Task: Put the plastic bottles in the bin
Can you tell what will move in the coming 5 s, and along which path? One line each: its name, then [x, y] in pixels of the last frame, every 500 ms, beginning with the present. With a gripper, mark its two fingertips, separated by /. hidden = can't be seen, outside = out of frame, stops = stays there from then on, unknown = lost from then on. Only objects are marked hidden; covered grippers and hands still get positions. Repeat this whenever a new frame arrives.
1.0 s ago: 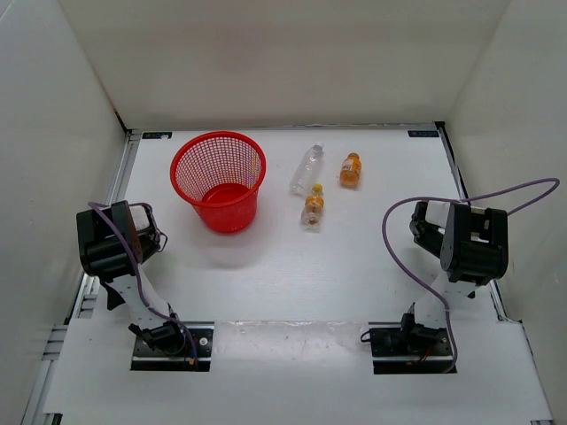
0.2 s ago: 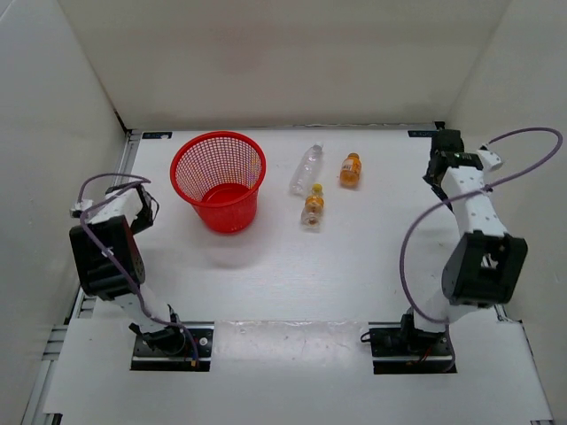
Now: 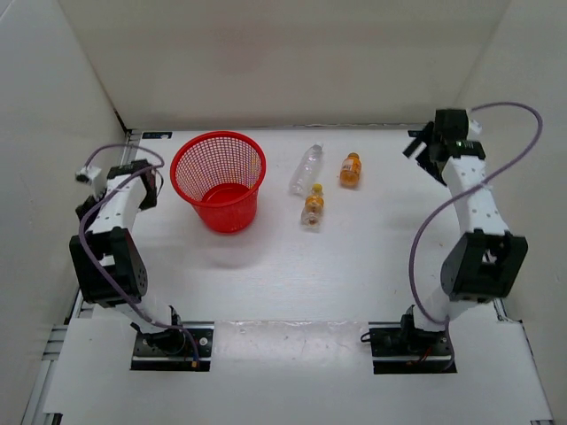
orange juice bottle: [351, 170] [351, 170] [351, 170] [350, 161] [303, 88] [225, 164] [221, 204] stops
yellow-capped bottle with orange label: [313, 207] [313, 207] [313, 207] [313, 207] [313, 207] [313, 207] [313, 207] [314, 207] [319, 201] [324, 179] [292, 168]
robot's left gripper: [78, 243]/[92, 224] [111, 156]/[147, 161] [103, 142]/[136, 155] [85, 155]/[120, 160] [113, 169]/[149, 168] [136, 168]/[170, 170] [142, 153]/[175, 160] [135, 177]/[167, 177] [111, 190]/[144, 183] [99, 221]/[131, 212] [99, 223]/[131, 214]
robot's right gripper: [410, 157]/[436, 176] [347, 151]/[372, 162] [339, 168]/[361, 177] [347, 165]/[364, 172] [280, 88]/[298, 89] [212, 163]/[230, 160] [238, 132]/[263, 130] [299, 197]/[327, 201] [305, 213]/[332, 216] [316, 213]/[332, 214] [261, 110]/[278, 109]

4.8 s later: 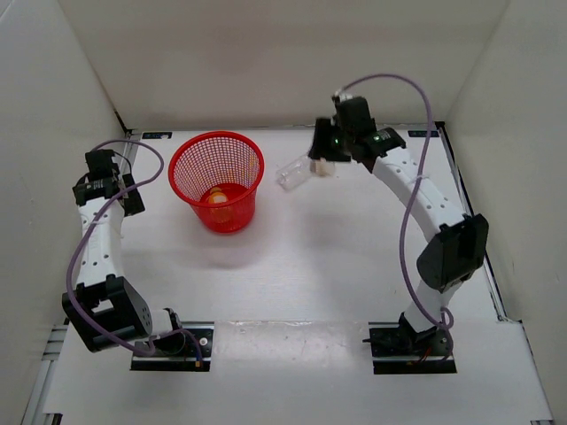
yellow-capped bottle with orange label: [324, 157] [250, 183] [221, 194] [224, 194] [224, 194] [224, 194] [224, 194] [229, 197] [234, 199] stops
clear plastic bottle: [302, 168] [302, 168] [302, 168] [302, 168] [303, 170] [303, 170] [309, 156] [267, 163] [228, 173] [229, 181] [229, 182]
robot's left gripper: [97, 222]/[130, 213] [99, 222]/[132, 213] [104, 223]/[136, 213] [107, 226]/[139, 216] [108, 226]/[139, 216] [107, 227]/[139, 217] [103, 230]/[134, 219] [105, 230]/[136, 219] [109, 228]/[140, 217] [110, 227]/[141, 217] [112, 224]/[143, 216]
robot's right gripper: [308, 155]/[325, 156] [219, 153]/[238, 149] [244, 115]/[274, 120] [300, 148]/[322, 166] [301, 154]/[317, 175] [299, 164]/[308, 177] [302, 150]/[312, 160] [216, 119]/[230, 115] [216, 183]/[238, 170] [263, 116]/[293, 110] [384, 204]/[416, 215]

